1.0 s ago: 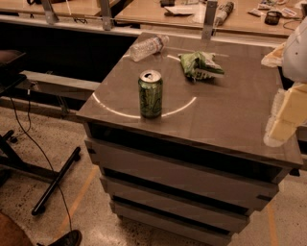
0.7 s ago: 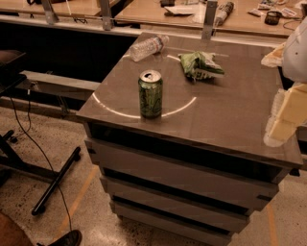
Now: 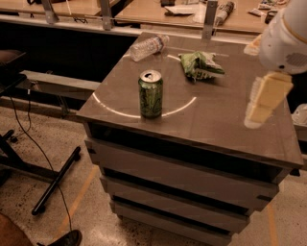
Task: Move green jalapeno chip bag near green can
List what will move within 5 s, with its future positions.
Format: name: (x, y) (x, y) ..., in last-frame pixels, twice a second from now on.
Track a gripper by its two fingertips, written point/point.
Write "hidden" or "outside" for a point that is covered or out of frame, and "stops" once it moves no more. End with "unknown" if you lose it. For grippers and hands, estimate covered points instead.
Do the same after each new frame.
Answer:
green jalapeno chip bag: (200, 66) (200, 66) (200, 66) (200, 66) (200, 66) (200, 67) (200, 68) (201, 68) (207, 67) (217, 65) (221, 77)
robot gripper: (251, 125)/(246, 50) (232, 103)/(232, 34) (212, 90)/(216, 26) (198, 83)/(205, 26) (198, 84)/(208, 34) (200, 80)/(206, 49) (202, 75)/(203, 65) (205, 72)/(206, 62) (214, 63)/(217, 55) (228, 61)/(230, 52) (235, 74)/(237, 65)

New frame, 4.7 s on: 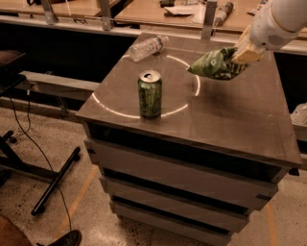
green jalapeno chip bag: (220, 64) (221, 83) (217, 94) (213, 99) (214, 99) (210, 104) (205, 107) (200, 107) (196, 107) (192, 106) (187, 105)
robot gripper: (233, 60)/(235, 51) (236, 81)/(238, 72) (229, 97)/(231, 88) (220, 108)/(223, 99) (217, 114)/(219, 104) (216, 116)/(218, 106) (214, 117)/(217, 106) (207, 117)/(209, 106) (200, 118)/(201, 107) (196, 117)/(198, 106) (189, 120)/(193, 103)

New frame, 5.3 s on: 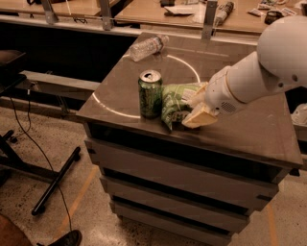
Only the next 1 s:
robot gripper: (184, 124)/(189, 101) (192, 135)/(201, 82) (207, 131)/(219, 67)

